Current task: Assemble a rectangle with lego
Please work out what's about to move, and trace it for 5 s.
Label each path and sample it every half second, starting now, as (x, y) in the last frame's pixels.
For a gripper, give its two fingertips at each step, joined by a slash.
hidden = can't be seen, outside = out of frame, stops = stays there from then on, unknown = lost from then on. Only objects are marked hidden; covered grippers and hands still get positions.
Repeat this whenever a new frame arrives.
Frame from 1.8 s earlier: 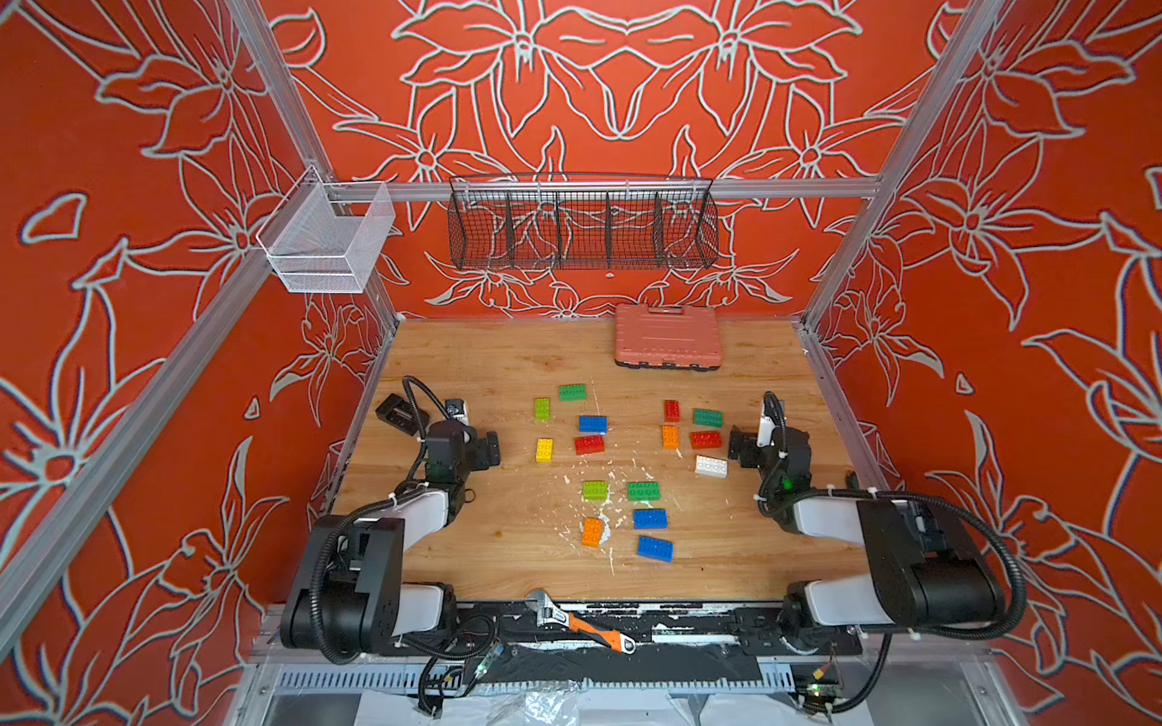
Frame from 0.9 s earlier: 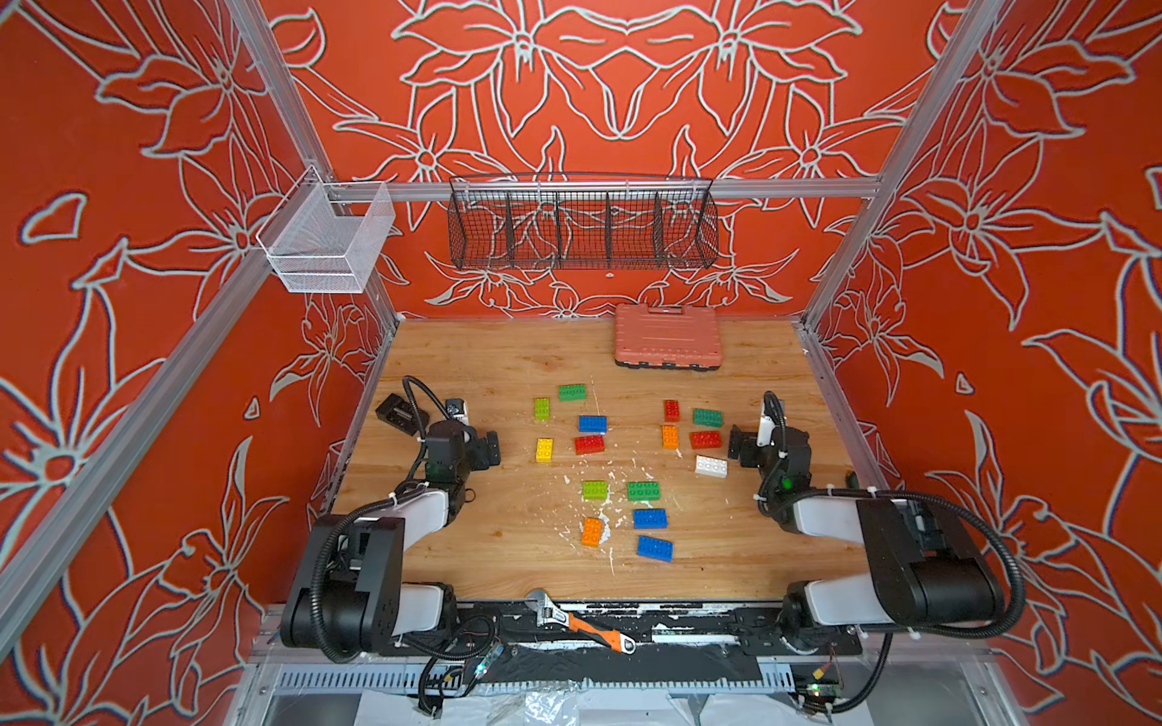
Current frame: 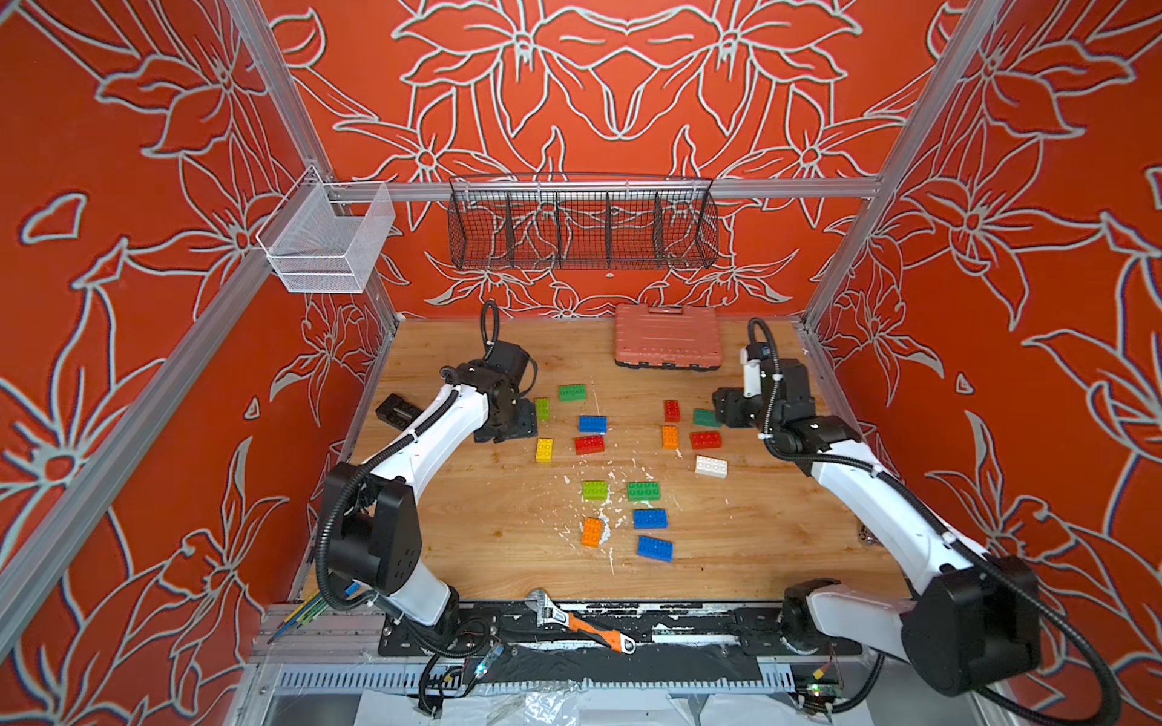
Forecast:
left gripper: (510, 441)/(534, 436) (522, 450)/(556, 449) (528, 448)/(556, 448) (530, 448)/(555, 448) (531, 448)/(554, 448) (533, 455)/(554, 455) (534, 466)/(556, 466) (527, 437)/(555, 437) (522, 413)/(555, 412) (526, 408)/(556, 406) (526, 405)/(552, 403)
right gripper: (715, 417)/(714, 397) (664, 429)/(656, 413) (657, 427)/(648, 410) (657, 427)/(647, 411) (656, 428)/(645, 412) (655, 428)/(644, 412) (654, 428)/(643, 412) (651, 420)/(639, 403) stops

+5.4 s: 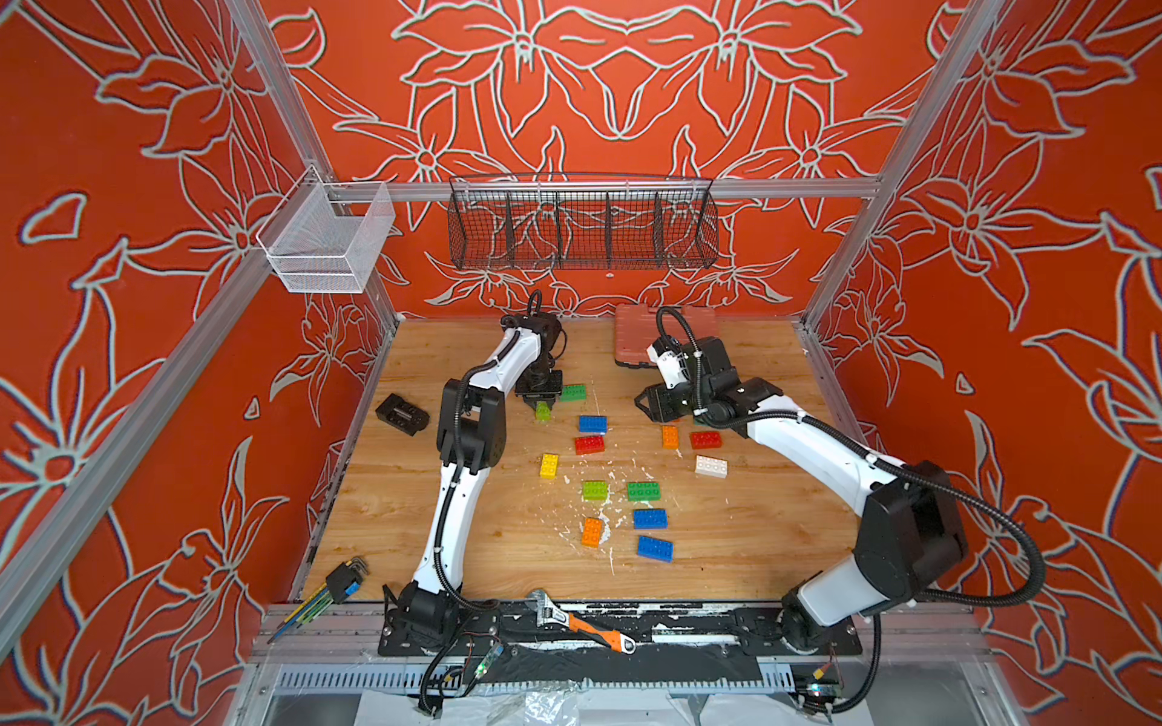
lime green lego brick: (543, 408) (547, 420) (555, 437) stops
left gripper: (532, 405)/(552, 405) (537, 416)/(558, 416) (544, 433)/(566, 433) (543, 440)/(564, 440) (542, 441)/(563, 441) (541, 441)/(563, 441) (541, 441)/(563, 441) (541, 442)/(563, 442) (538, 447)/(564, 447) (528, 441)/(561, 441) (509, 444)/(539, 440)
right gripper: (646, 417)/(634, 401) (649, 423)/(636, 405) (650, 431)/(637, 415) (648, 434)/(635, 418) (648, 436)/(635, 419) (648, 436)/(633, 420) (646, 437)/(632, 421) (645, 439)/(630, 423) (643, 439)/(629, 423) (634, 441)/(617, 427) (612, 446)/(603, 430)

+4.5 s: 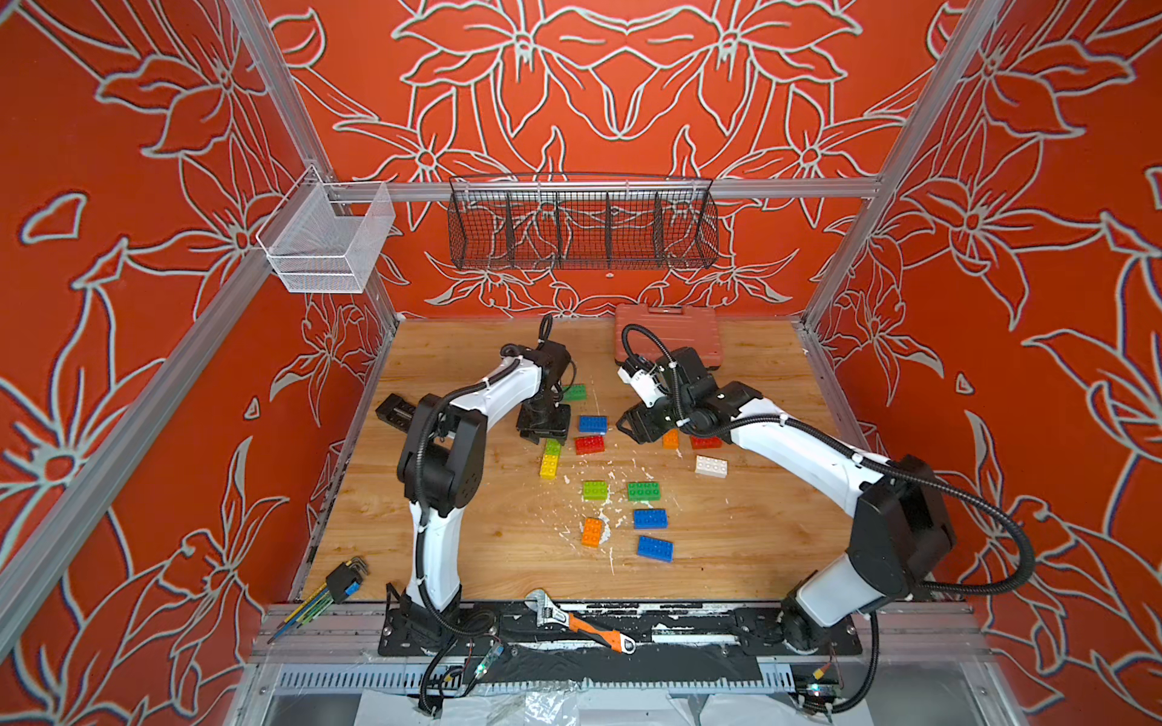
red lego brick: (588, 443) (588, 443) (588, 443) (588, 443) (588, 443) (588, 443) (588, 443) (585, 441) (570, 440) (555, 449) (557, 450)
left gripper: (528, 441)/(561, 441) (509, 444)/(539, 440) (494, 447)/(521, 439) (495, 448)/(522, 440) (496, 448)/(523, 441) (496, 448)/(523, 441) (496, 451)/(523, 443) (488, 456)/(514, 445) (463, 459)/(485, 440) stops
right gripper: (634, 441)/(617, 427) (612, 446)/(603, 430) (595, 451)/(592, 432) (591, 453)/(589, 433) (588, 454)/(588, 435) (586, 453)/(588, 436) (586, 452)/(588, 436) (583, 451)/(585, 434) (568, 448)/(570, 432) (554, 456)/(556, 440) (556, 457)/(557, 441)

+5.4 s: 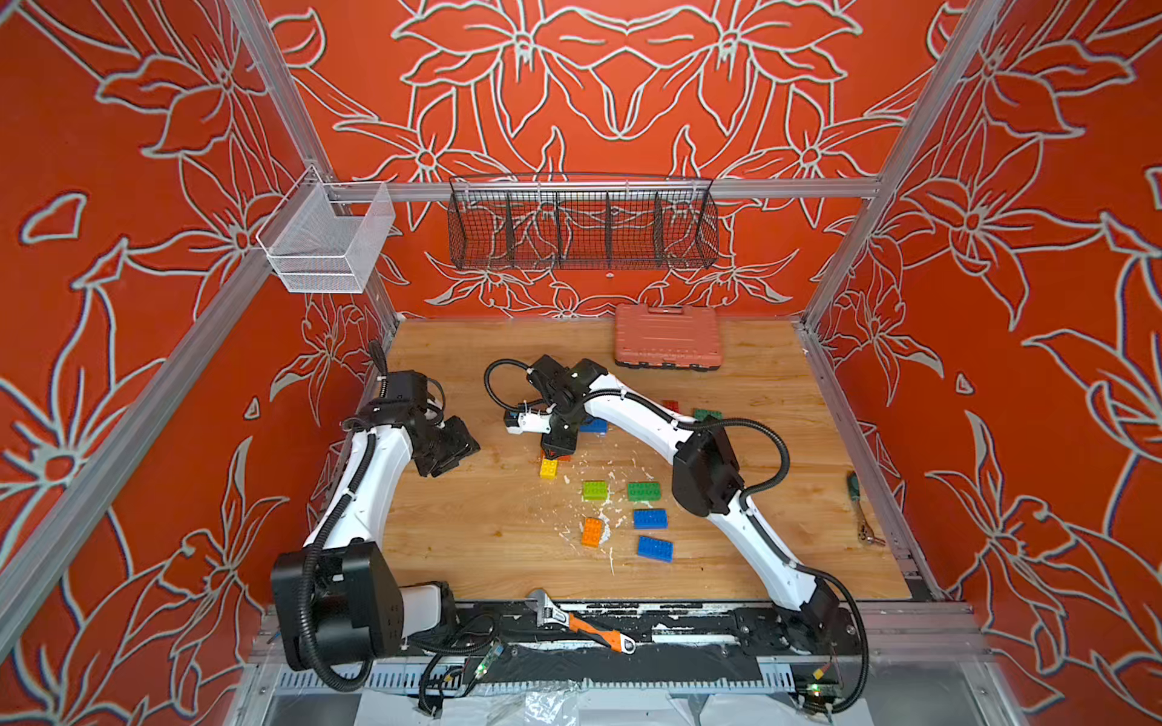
left gripper: (457, 465)/(481, 446) (458, 465)/(481, 448) (459, 465)/(483, 448) (459, 465)/(483, 448) (459, 465)/(483, 448) (459, 465)/(483, 448) (459, 465)/(483, 449) (457, 468)/(481, 450) (457, 468)/(481, 450) (466, 471)/(489, 455) (490, 482)/(510, 469)
right gripper: (556, 457)/(557, 441) (556, 457)/(558, 441) (560, 457)/(562, 441) (561, 457)/(563, 441) (561, 458)/(563, 441) (561, 459)/(563, 443) (558, 462)/(560, 447) (552, 473)/(553, 458) (550, 479)/(552, 461) (562, 465)/(559, 446) (592, 424)/(580, 409)

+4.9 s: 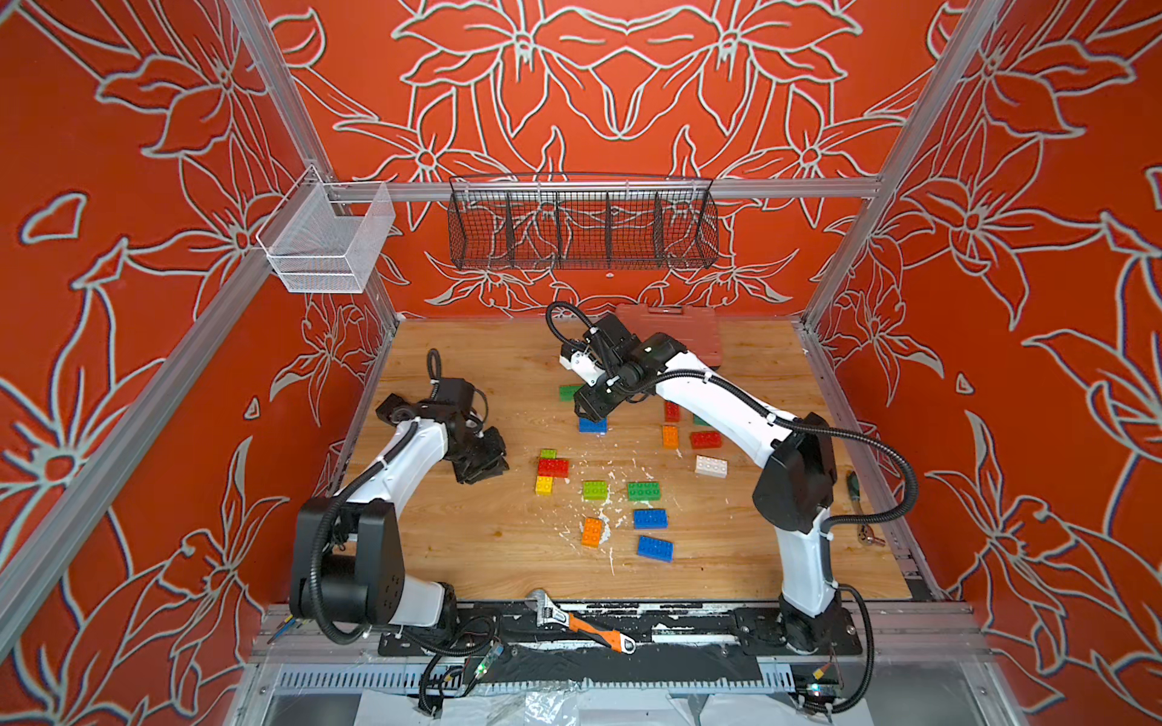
left gripper: (488, 479)/(508, 466) (497, 497)/(519, 488) (521, 494)/(539, 485) (519, 499)/(538, 490) (516, 504)/(536, 495) (513, 507)/(534, 498) (510, 508)/(532, 499) (503, 508)/(525, 497) (496, 510)/(517, 499) stops
right gripper: (592, 423)/(579, 408) (590, 428)/(588, 410) (588, 432)/(588, 412) (588, 431)/(588, 413) (588, 430)/(588, 414) (589, 431)/(588, 415) (590, 434)/(586, 417) (597, 439)/(588, 425) (579, 470)/(570, 456) (575, 478)/(566, 463) (571, 485)/(562, 470)

